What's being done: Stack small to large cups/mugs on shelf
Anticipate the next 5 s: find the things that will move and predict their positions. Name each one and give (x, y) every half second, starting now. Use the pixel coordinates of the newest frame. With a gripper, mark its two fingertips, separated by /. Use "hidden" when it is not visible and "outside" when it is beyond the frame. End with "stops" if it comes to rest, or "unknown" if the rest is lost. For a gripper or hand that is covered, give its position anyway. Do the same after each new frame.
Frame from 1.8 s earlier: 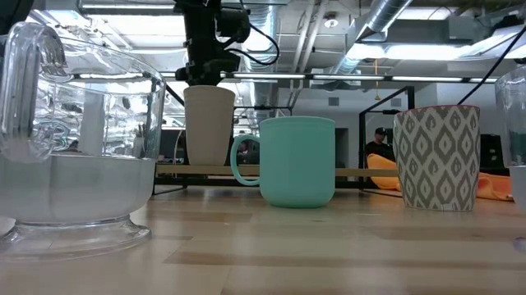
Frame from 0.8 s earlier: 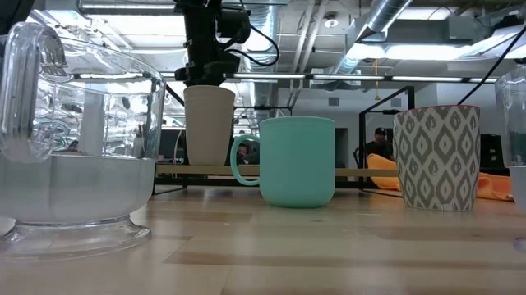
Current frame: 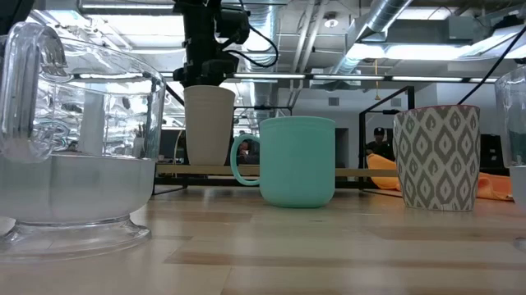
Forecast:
grey and white patterned mug: (436, 157) (436, 157) (436, 157) (436, 157) (436, 157) (436, 157) (436, 157) (433, 138) (431, 118) (428, 102) hidden
robot's left gripper: (199, 112)/(207, 112) (198, 97)/(208, 96) (207, 69)/(218, 61) outside outside outside outside outside outside outside outside
robot's right gripper: outside outside outside outside outside outside (460, 63)/(474, 73) (442, 111)/(456, 117) (448, 143)/(452, 143) (431, 68)/(432, 70) outside

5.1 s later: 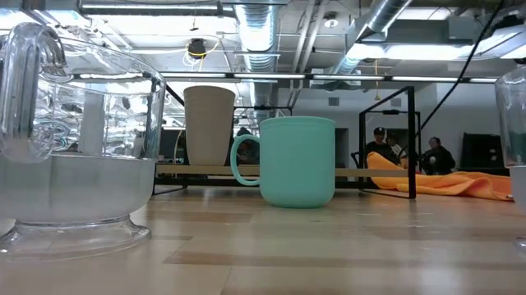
grey and white patterned mug: hidden hidden hidden hidden hidden hidden hidden (287, 28) (295, 54) (289, 44) (284, 39)
robot's left gripper: outside outside outside outside outside outside outside (273, 6)/(277, 4) (277, 51)/(281, 49) (271, 23)/(275, 21) (269, 18)/(273, 17)
robot's right gripper: outside outside outside outside outside outside outside outside outside outside (295, 5)/(301, 21)

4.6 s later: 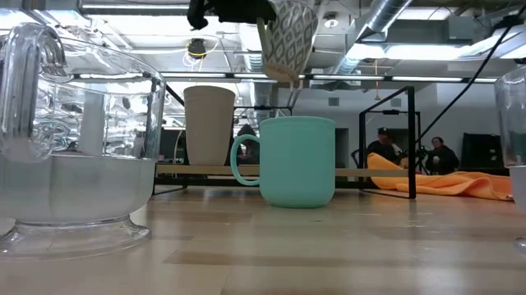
grey and white patterned mug: (288, 41) (283, 39) (278, 37) (276, 37) (275, 38) (275, 39) (275, 31) (276, 21) (277, 18) (277, 23) (276, 27)
robot's left gripper: (270, 21)/(274, 19) (268, 16)/(273, 14) (265, 8)/(270, 6) (265, 7)/(269, 6) (264, 9)/(269, 7) (265, 10)/(270, 8) outside outside outside outside outside
robot's right gripper: outside (294, 11)/(299, 26) (288, 24)/(292, 38) (289, 33)/(289, 34) (289, 34)/(289, 34) (288, 34)/(288, 34) (282, 22)/(282, 23) outside/(302, 10) (286, 27)/(289, 45) (286, 27)/(286, 29) (288, 34)/(288, 36)

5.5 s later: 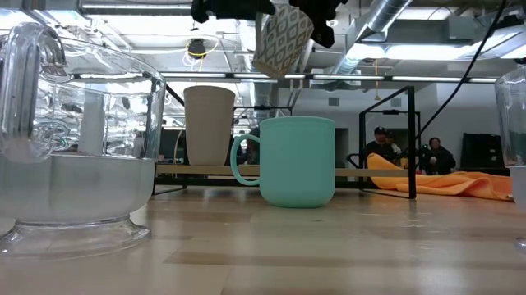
grey and white patterned mug: (282, 41) (299, 62) (287, 108) (276, 135) (271, 137) (268, 140) stops
robot's left gripper: (263, 19)/(273, 15) (259, 29)/(275, 22) outside outside outside outside outside outside outside outside outside
robot's right gripper: (292, 42)/(292, 43) (307, 59)/(308, 60) (308, 94)/(309, 95) (288, 122)/(289, 122) (283, 130)/(284, 130) (283, 131)/(287, 133) (280, 130)/(289, 133) (278, 107)/(290, 113) (320, 28)/(327, 39) outside/(368, 11) (360, 15)/(374, 43)

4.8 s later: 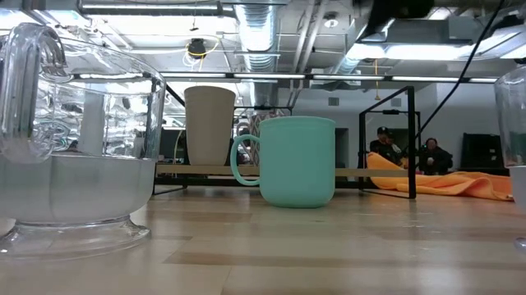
mint green mug: (292, 162) (292, 162) (292, 162) (292, 162) (295, 154) (302, 134) (310, 114) hidden hidden hidden hidden
robot's left gripper: outside (214, 51)/(215, 28) (246, 103)/(242, 97) (254, 116)/(251, 110) (255, 145)/(252, 141) (252, 148)/(251, 147) (253, 138)/(253, 136) (266, 7)/(266, 3) outside outside outside
robot's right gripper: (357, 10)/(369, 37) outside/(397, 15) outside outside outside outside outside outside outside outside outside

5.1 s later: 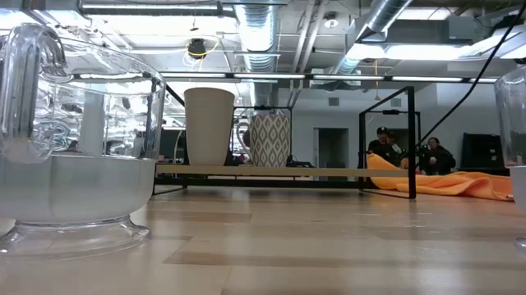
mint green mug: hidden hidden hidden (271, 56) (277, 87) (278, 128) (274, 134) (272, 137) (275, 137) stops
robot's left gripper: outside outside outside (227, 17)/(232, 13) (247, 80)/(252, 79) (254, 118)/(258, 118) (246, 129)/(251, 129) (237, 133)/(242, 133) (234, 134)/(245, 134) (231, 99)/(243, 95) outside

